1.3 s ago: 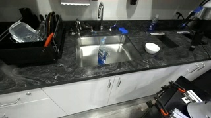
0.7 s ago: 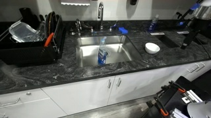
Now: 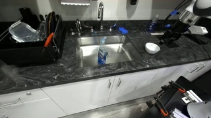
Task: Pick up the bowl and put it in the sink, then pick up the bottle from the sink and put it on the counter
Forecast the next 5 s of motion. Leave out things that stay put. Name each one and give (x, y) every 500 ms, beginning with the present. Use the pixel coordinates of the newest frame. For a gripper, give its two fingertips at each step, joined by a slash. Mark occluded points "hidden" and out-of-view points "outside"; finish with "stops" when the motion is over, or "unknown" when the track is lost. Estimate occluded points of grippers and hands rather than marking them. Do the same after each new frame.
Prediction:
white bowl: (152, 48) (152, 48) (152, 48) (152, 48) (151, 48) (150, 46) (148, 43) (144, 42) (139, 42) (134, 44) (133, 44)
gripper: (168, 44)/(161, 44) (161, 45)/(153, 45) (154, 45)/(146, 46) (150, 46)/(142, 47) (145, 48)/(141, 48) (144, 46)/(142, 46) (143, 43)/(142, 43) (138, 41)/(137, 40) (132, 41)/(131, 41) (129, 43)/(128, 43) (128, 43)/(127, 43)

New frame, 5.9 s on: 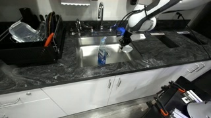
white bowl: (127, 49) (125, 51) (123, 53) (122, 54) stops
gripper: (122, 48)/(122, 49) (119, 54)/(118, 54) (118, 55)/(118, 56) (118, 55)/(118, 56) (118, 56)/(117, 56) (119, 54)/(116, 56) (119, 53)/(114, 57) (119, 48)/(114, 52) (117, 44)/(114, 49) (115, 45)/(113, 50) (113, 44)/(109, 49)

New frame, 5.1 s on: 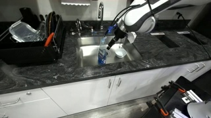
clear spray bottle with blue liquid: (102, 51) (102, 51) (102, 51) (102, 51) (102, 51) (101, 49) (98, 46) (91, 43) (86, 41) (82, 41) (78, 43)
gripper: (112, 44)/(108, 49) (112, 44)/(108, 49) (112, 44)/(106, 49) (107, 47)/(100, 51) (104, 47)/(99, 50) (103, 46)/(100, 47) (100, 43)/(97, 44) (92, 41)/(89, 41) (89, 36)/(85, 37) (82, 41)/(79, 42) (81, 40)/(78, 41)

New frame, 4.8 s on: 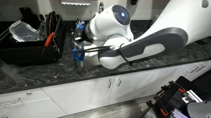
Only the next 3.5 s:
clear spray bottle with blue liquid: (79, 42) (76, 43) (73, 44) (68, 46) (65, 49) (64, 49) (63, 49) (62, 48)
gripper: (81, 40)/(77, 41) (82, 40)/(78, 41) (78, 39)/(74, 40) (69, 44)/(64, 45) (66, 45)/(62, 47) (67, 44)/(61, 47) (69, 39)/(56, 45) (69, 38)/(54, 45)

